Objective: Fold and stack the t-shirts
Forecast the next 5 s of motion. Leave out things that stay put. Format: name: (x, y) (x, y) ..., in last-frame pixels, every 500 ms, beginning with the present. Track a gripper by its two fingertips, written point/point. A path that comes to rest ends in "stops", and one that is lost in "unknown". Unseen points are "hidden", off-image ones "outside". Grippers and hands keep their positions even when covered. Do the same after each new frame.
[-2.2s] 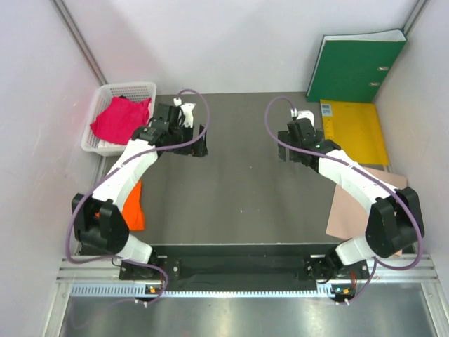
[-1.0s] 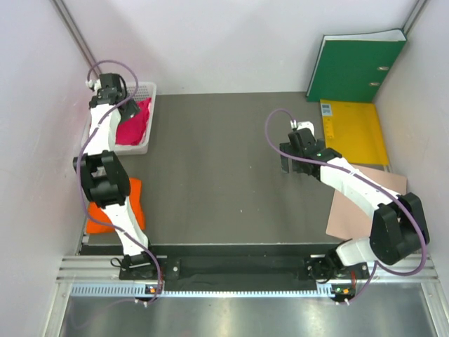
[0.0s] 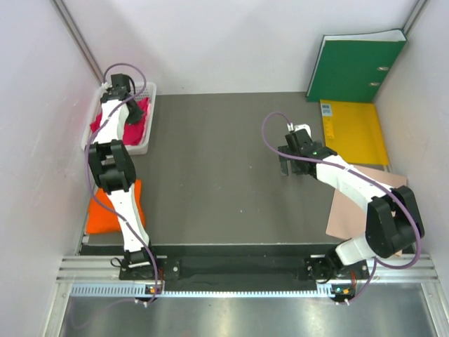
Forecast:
red t-shirt: (121, 120) (144, 100) (223, 154) (253, 175) (252, 174) (252, 174) (252, 174) (255, 173) (255, 173) (254, 169) (256, 128)
robot's left gripper: (137, 122)/(137, 122) (149, 76)/(149, 76) (242, 145)/(242, 145) (193, 180)/(211, 168) (219, 169)/(239, 164) (230, 177)/(239, 176) (230, 170)/(231, 170) (227, 174)/(245, 177) (222, 181)/(229, 182) (223, 151)/(223, 151) (222, 93)/(222, 93)
robot's right gripper: (289, 169)/(314, 166) (294, 167)/(319, 165) (327, 149)/(352, 153) (312, 157)/(338, 159) (289, 162)/(313, 162) (283, 175)/(297, 176) (291, 169)/(291, 169) (291, 158)/(291, 158) (291, 159)/(291, 159) (293, 155)/(293, 155) (307, 106)/(307, 106)

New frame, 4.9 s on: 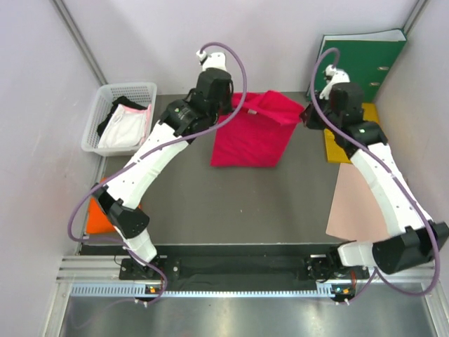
red t-shirt: (254, 128) (261, 126) (261, 132) (272, 112) (263, 149) (245, 179) (240, 183) stops
robot's left gripper: (225, 99)/(225, 99) (212, 94)/(212, 94) (242, 72)/(242, 72) (230, 39)/(230, 39) (224, 116)/(224, 116) (170, 156)/(170, 156) (158, 183)/(158, 183) (156, 198)/(156, 198) (158, 203)/(158, 203) stops
robot's right gripper: (301, 115)/(301, 115) (325, 106)/(325, 106) (315, 97)/(315, 97) (359, 55)/(359, 55) (320, 141)/(320, 141) (293, 175)/(317, 175) (277, 162)/(299, 162) (256, 152)/(271, 153) (248, 142)/(262, 144) (252, 142)/(264, 144) (253, 147)/(263, 149)

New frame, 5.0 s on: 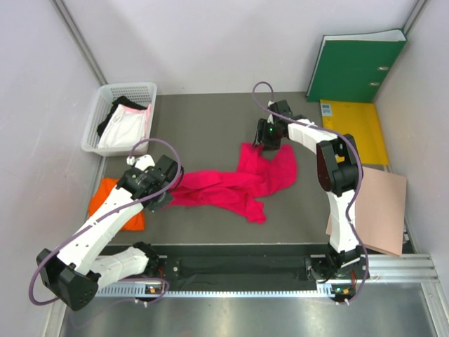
red t-shirt: (239, 183) (239, 181) (239, 177) (234, 178) (234, 178) (233, 179) (232, 169) (246, 144) (252, 137) (244, 161) (239, 181)
robot's left gripper: (160, 204)/(160, 204) (160, 204)/(160, 204) (157, 204)/(182, 193) (201, 182)/(224, 184) (202, 179)/(222, 181) (202, 178)/(202, 178) (153, 146)/(153, 146) (146, 104)/(146, 104) (108, 73)/(108, 73) (76, 59)/(76, 59) (170, 83)/(170, 83)
robot's right gripper: (254, 147)/(263, 149) (257, 149)/(257, 149) (269, 109)/(269, 109) (269, 118)/(269, 118) (269, 119)/(269, 119) (268, 121)/(268, 121) (285, 103)/(285, 103) (335, 79)/(335, 79) (393, 78)/(393, 78) (416, 106)/(416, 106) (333, 114)/(333, 114)

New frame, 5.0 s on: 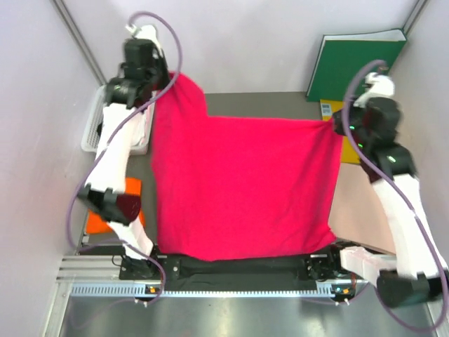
red t-shirt: (239, 181) (240, 181) (239, 177) (239, 183) (240, 189) stops
robot's left gripper: (167, 77)/(167, 77) (181, 101)/(181, 101) (172, 101)/(172, 101) (170, 133)/(170, 133) (166, 157)/(166, 157) (167, 176)/(167, 176) (157, 200)/(179, 193) (167, 184)/(189, 177) (180, 182)/(193, 178) (198, 177)/(198, 177) (188, 195)/(213, 195)
robot's right gripper: (337, 113)/(337, 113) (301, 116)/(301, 116) (304, 113)/(304, 113) (304, 135)/(304, 135) (304, 146)/(304, 146) (302, 158)/(302, 158) stops

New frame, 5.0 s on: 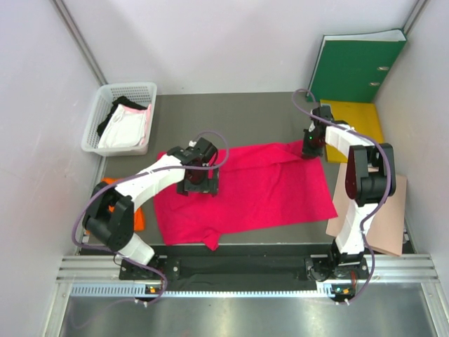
red t-shirt: (240, 191) (240, 191) (240, 191) (239, 187) (237, 173) (235, 167) (235, 167) (235, 167) (236, 166) (239, 165) (242, 163)
robot's left gripper: (188, 195)/(213, 195) (178, 173)/(201, 171) (161, 170)/(183, 164) (175, 164)/(175, 164) (176, 142)/(176, 142) (166, 145)/(186, 137) (154, 182)/(176, 172) (152, 209)/(167, 193) (167, 197)/(167, 197) (184, 157)/(188, 150) (178, 157)/(189, 142)
robot's right gripper: (302, 158)/(303, 158) (301, 153)/(314, 156) (302, 148)/(315, 151) (307, 149)/(307, 149) (304, 135)/(304, 135) (301, 131)/(321, 136) (307, 147)/(327, 153) (303, 160)/(323, 165) (302, 160)/(321, 165) (300, 161)/(319, 166) (299, 165)/(319, 171)

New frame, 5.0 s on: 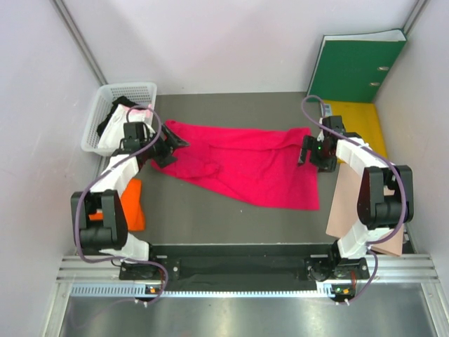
red t-shirt: (243, 163) (243, 163) (243, 163) (243, 163) (243, 163) (243, 163) (242, 163) (237, 166) (235, 168) stops
robot's left gripper: (178, 158)/(189, 144) (172, 179)/(184, 166) (181, 172)/(181, 172) (176, 173)/(179, 169) (173, 177)/(182, 169) (179, 176)/(179, 176) (172, 172)/(172, 172) (168, 197)/(168, 197) (167, 210)/(167, 210) (166, 205)/(166, 205) (165, 170)/(165, 170)
robot's right gripper: (299, 165)/(319, 171) (299, 165)/(318, 171) (299, 165)/(318, 171) (299, 165)/(318, 171) (299, 166)/(318, 171) (300, 166)/(320, 172) (313, 184)/(333, 193) (312, 205)/(329, 211) (315, 211)/(317, 211) (317, 198)/(317, 198) (317, 181)/(317, 181)

